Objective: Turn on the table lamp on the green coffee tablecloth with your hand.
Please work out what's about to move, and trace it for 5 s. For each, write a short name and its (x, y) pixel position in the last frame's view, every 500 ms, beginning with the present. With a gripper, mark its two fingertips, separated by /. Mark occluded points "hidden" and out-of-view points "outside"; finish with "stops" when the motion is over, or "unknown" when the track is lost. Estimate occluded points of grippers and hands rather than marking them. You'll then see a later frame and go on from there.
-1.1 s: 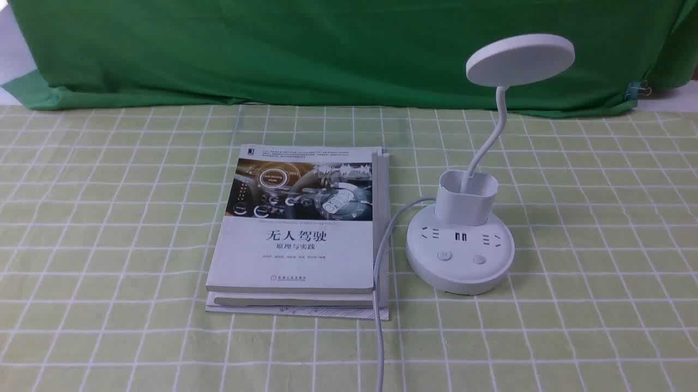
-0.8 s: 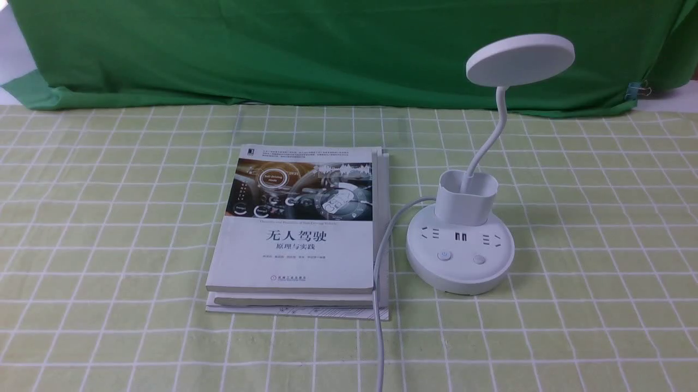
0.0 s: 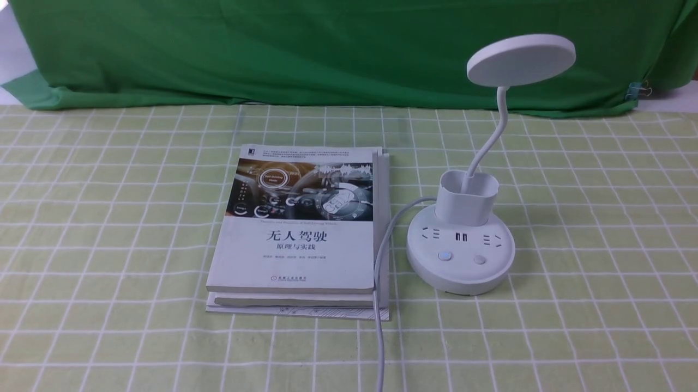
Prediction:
black robot gripper: outside outside outside (677, 319)/(682, 298) (516, 281)/(507, 264) (480, 270)/(471, 254) (454, 261)/(446, 247) (463, 243)/(454, 228) (511, 312)/(501, 293) (598, 362)/(590, 337) (659, 318)/(657, 294)

